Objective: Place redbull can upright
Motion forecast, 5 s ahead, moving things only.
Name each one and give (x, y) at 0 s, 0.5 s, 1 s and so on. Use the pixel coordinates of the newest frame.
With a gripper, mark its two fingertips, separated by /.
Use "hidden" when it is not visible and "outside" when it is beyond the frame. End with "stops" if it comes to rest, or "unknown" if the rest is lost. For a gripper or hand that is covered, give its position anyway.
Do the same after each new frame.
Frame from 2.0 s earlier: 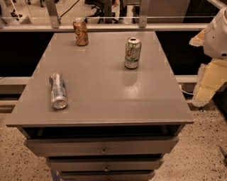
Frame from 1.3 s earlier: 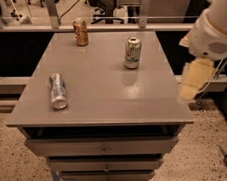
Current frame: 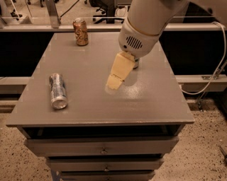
silver and blue Red Bull can: (58, 91) (58, 91) (58, 91) (58, 91) (58, 91) (58, 91) (58, 91) (59, 89) (63, 84) (68, 75) (76, 59)
robot gripper with yellow fingers: (110, 92)/(122, 42) (90, 87)/(111, 46) (55, 84)/(98, 57) (40, 84)/(88, 64) (36, 84)/(87, 68) (34, 86)/(86, 71) (32, 92)/(84, 76) (42, 92)/(81, 78) (51, 86)/(77, 76) (59, 76)/(76, 68) (65, 57)/(81, 51)

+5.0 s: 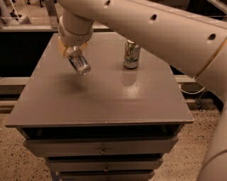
silver and blue Red Bull can: (76, 59) (78, 54) (79, 47) (79, 41) (74, 40) (68, 40) (60, 45) (57, 55) (55, 64) (55, 70) (57, 76)
robot gripper with yellow fingers: (65, 57)/(81, 51) (65, 51)/(75, 41) (66, 43)/(73, 33) (65, 36)/(72, 27) (60, 34)/(67, 26) (54, 34)/(63, 26) (46, 39)/(59, 29) (42, 50)/(57, 38) (41, 61)/(56, 48) (42, 69)/(57, 55) (44, 75)/(59, 61)

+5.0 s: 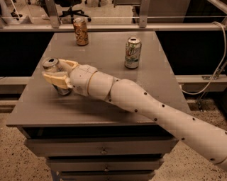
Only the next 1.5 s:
robot gripper with yellow fingers: (44, 75)/(59, 61) (42, 86)/(70, 57) (57, 88)/(92, 50) (73, 86)/(110, 45)

